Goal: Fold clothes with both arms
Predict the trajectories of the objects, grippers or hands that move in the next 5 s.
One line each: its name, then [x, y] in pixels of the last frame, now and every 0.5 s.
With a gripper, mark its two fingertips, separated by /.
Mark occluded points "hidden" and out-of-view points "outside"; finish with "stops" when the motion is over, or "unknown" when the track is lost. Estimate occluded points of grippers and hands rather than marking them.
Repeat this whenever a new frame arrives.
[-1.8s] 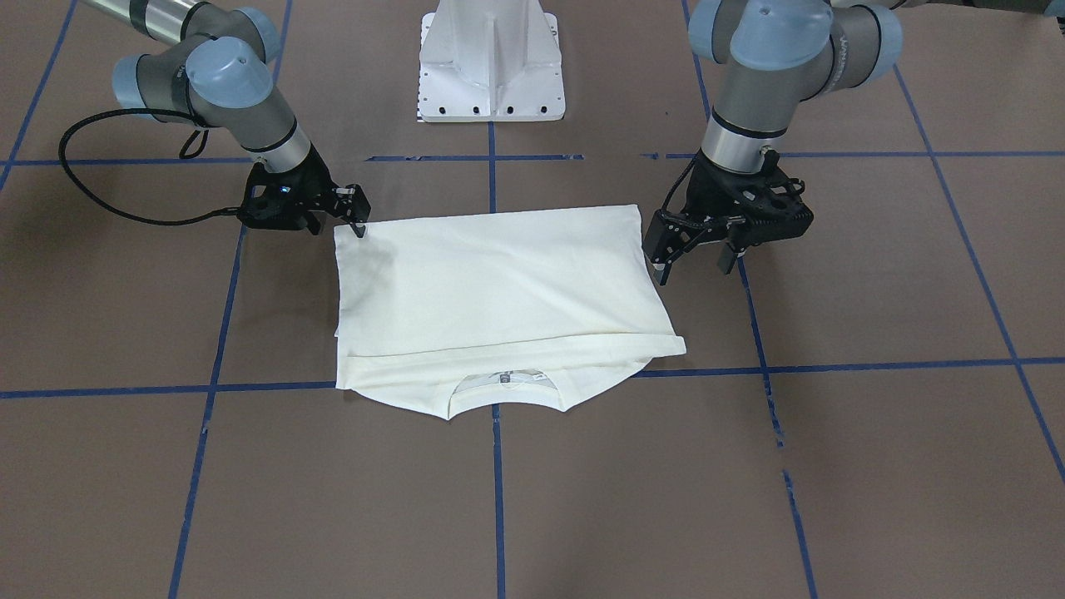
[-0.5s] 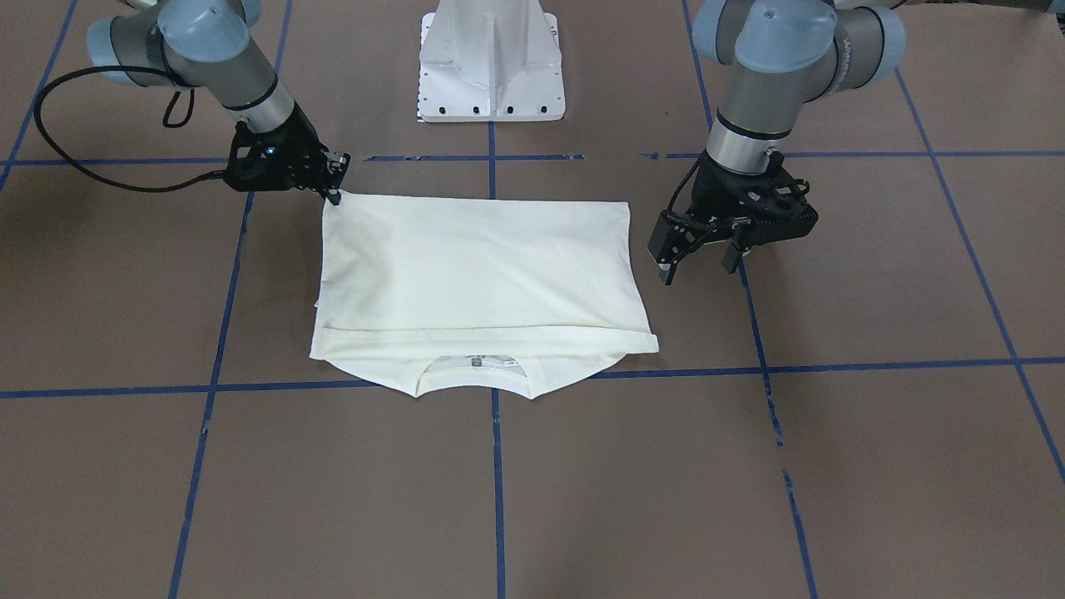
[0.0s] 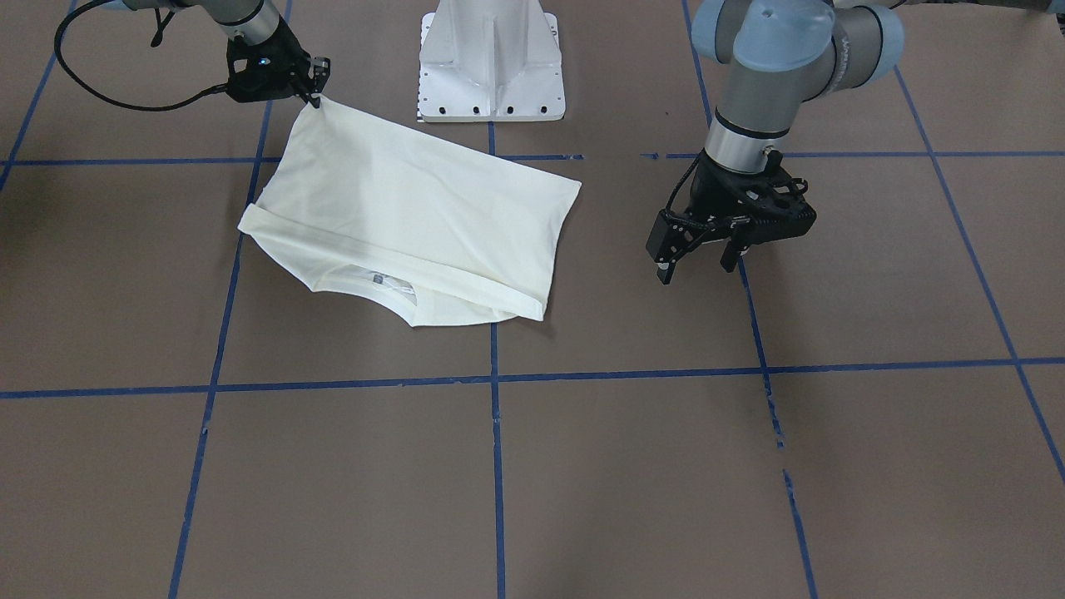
white T-shirt: [413, 220] [411, 216] [409, 211] [408, 210] [408, 210] [408, 210] [407, 211] [406, 212] [416, 226] [441, 261] [467, 295]
robot's left gripper: [723, 271]/[665, 281] [713, 262]/[655, 270] [625, 192]/[576, 205] [579, 154]/[541, 173] [576, 168]/[542, 187] [575, 171]/[546, 188] [572, 178]/[551, 190] [560, 183]/[559, 183] [568, 218]/[567, 219] [588, 309]/[587, 310] [612, 390]/[611, 391]
robot's right gripper: [317, 105]/[315, 105] [332, 86]/[311, 89] [348, 120]/[298, 125] [349, 136]/[299, 143] stops

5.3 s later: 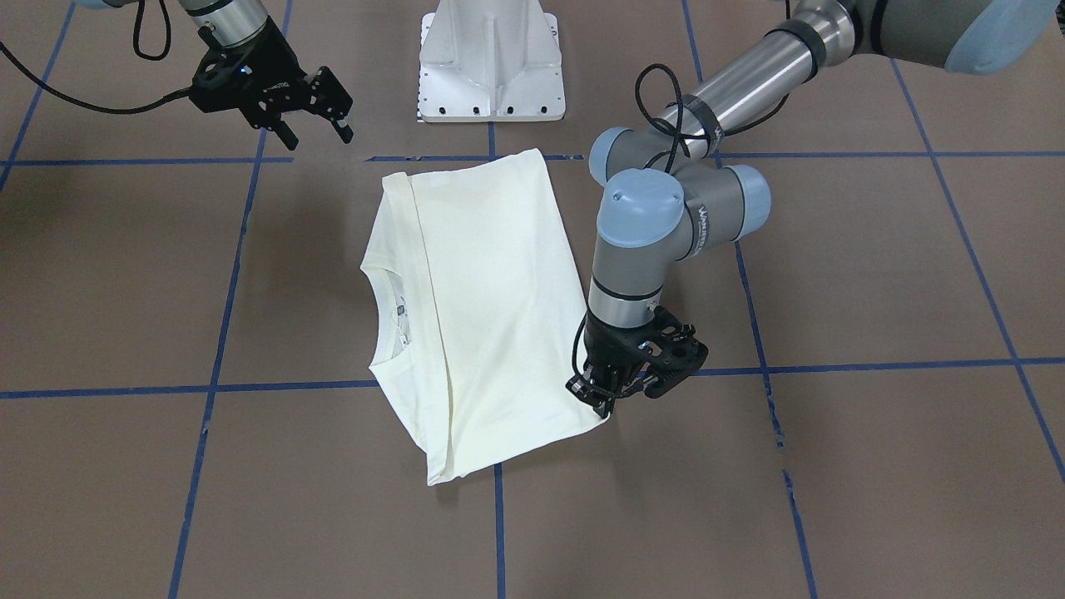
white T-shirt: [483, 316] [491, 329] [500, 342] [506, 351] stops
robot's left gripper: [596, 434]/[595, 434] [613, 472]/[612, 472] [628, 458]/[590, 476] [686, 362]/[627, 376] [716, 264]/[656, 270] [725, 247]/[666, 252] stops
robot's right gripper: [348, 142]/[298, 148] [351, 142]/[301, 149] [359, 154]/[308, 160] [391, 197]/[338, 201] [437, 221]/[380, 225] [455, 227]/[400, 232] [448, 225]/[394, 227] [445, 222]/[391, 223] stops

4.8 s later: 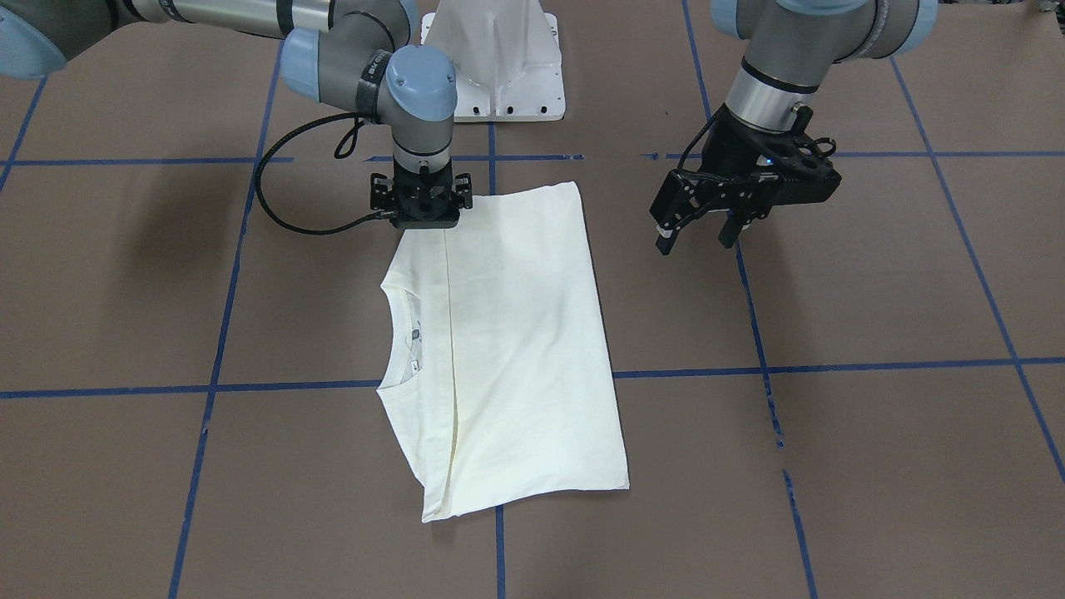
robot's right gripper: [448, 217]/[394, 218] [444, 216]/[391, 217] [439, 216]/[386, 216] [432, 218]/[377, 216] [417, 226]/[362, 222] [392, 226]/[335, 220] [424, 222]/[367, 222] [439, 223]/[383, 226] [432, 220]/[378, 221] [432, 217]/[378, 218] [420, 220]/[366, 219]

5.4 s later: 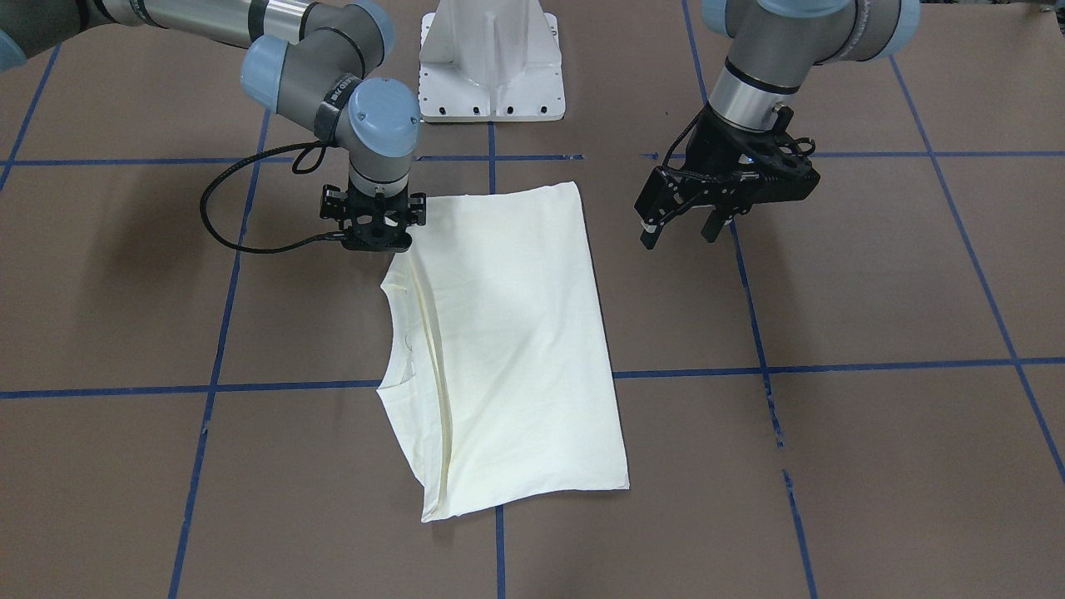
robot's left gripper: [704, 241]/[648, 246] [701, 239]/[644, 244] [679, 228]/[625, 233] [610, 178]/[566, 193] [590, 156]/[552, 177] [591, 166]/[555, 186] [586, 175]/[552, 195] [588, 185]/[557, 204] [586, 189]/[558, 206] [579, 193]/[560, 204] [577, 195]/[563, 204]
robot's right gripper: [401, 228]/[345, 224] [389, 232]/[332, 228] [415, 227]/[355, 227] [441, 206]/[379, 215] [445, 189]/[382, 199] [445, 187]/[382, 198] [444, 188]/[381, 199] [443, 189]/[380, 199] [439, 191]/[376, 201] stops

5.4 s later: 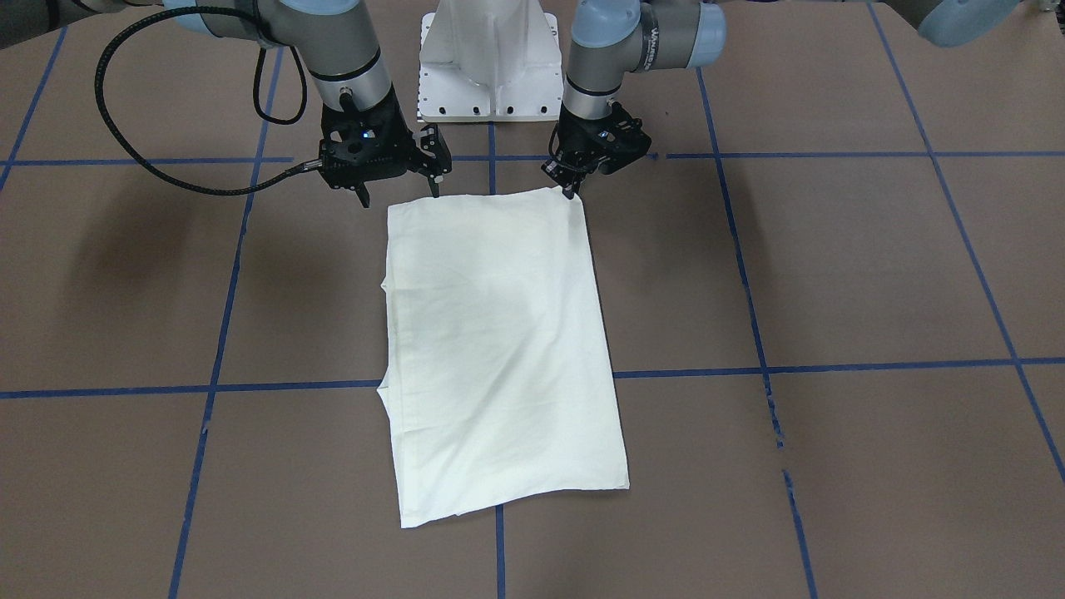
white T-shirt: [499, 353] [500, 351] [501, 349] [501, 349] [501, 349] [501, 349] [501, 349] [500, 345] [500, 334] [502, 317] [503, 301]
robot's left gripper: [570, 197]/[568, 197] [566, 186]/[564, 186] [565, 184]/[564, 185] [565, 186]/[564, 186] [565, 186]/[563, 186] [565, 186]/[563, 186] [565, 186]/[564, 186] [566, 186]/[564, 187] [566, 187]/[565, 188] [566, 171]/[564, 171] [570, 119]/[568, 120]
robot's right gripper: [433, 194]/[370, 204] [436, 194]/[375, 193] [435, 194]/[383, 179] [444, 204]/[396, 188] [443, 215]/[397, 198] [440, 217]/[394, 199] [436, 217]/[398, 202] [431, 214]/[411, 206] [426, 211]/[425, 211] [429, 198]/[428, 198] [426, 139]/[425, 139]

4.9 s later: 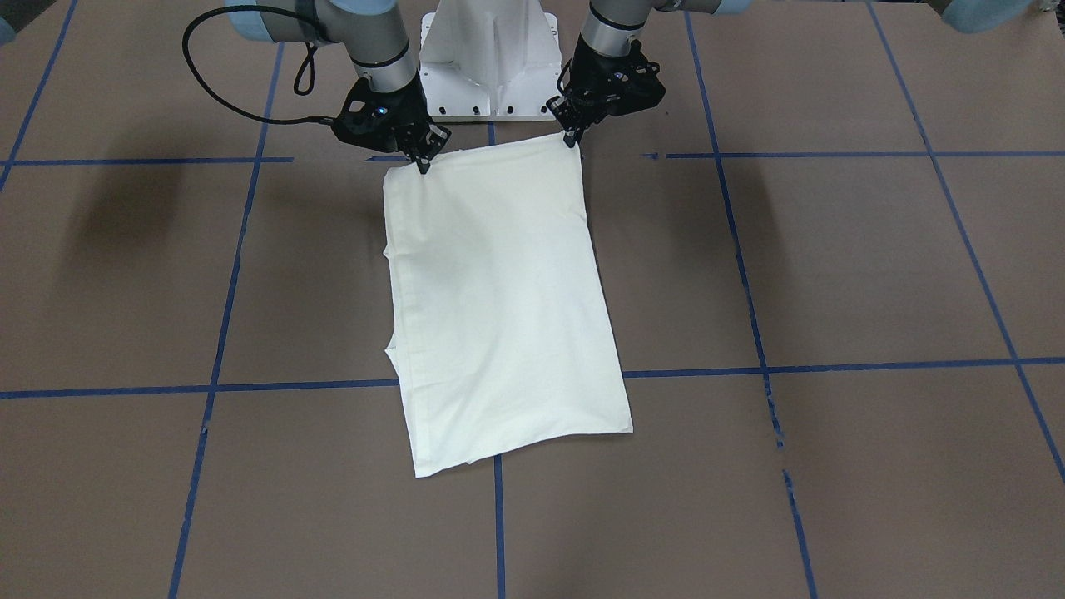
white T-shirt: [503, 304] [503, 288] [503, 276] [507, 306] [510, 323] [512, 330] [509, 332] stops
robot's left gripper: [571, 130]/[570, 130] [565, 106]/[564, 106] [564, 148]/[563, 148] [587, 235]/[586, 235] [598, 306]/[597, 307] [608, 341]/[607, 342] [615, 347]/[606, 350] [646, 343]/[593, 358] [628, 324]/[582, 327] [596, 315]/[557, 312] [571, 306]/[531, 299]
robot's right gripper: [424, 152]/[423, 152] [434, 128]/[433, 128] [438, 185]/[437, 185] [446, 270]/[445, 270] [453, 325]/[451, 324] [446, 350]/[445, 349] [451, 368]/[446, 365] [457, 402]/[413, 382] [404, 412]/[347, 389] [365, 402]/[303, 380] [361, 400]/[298, 377]

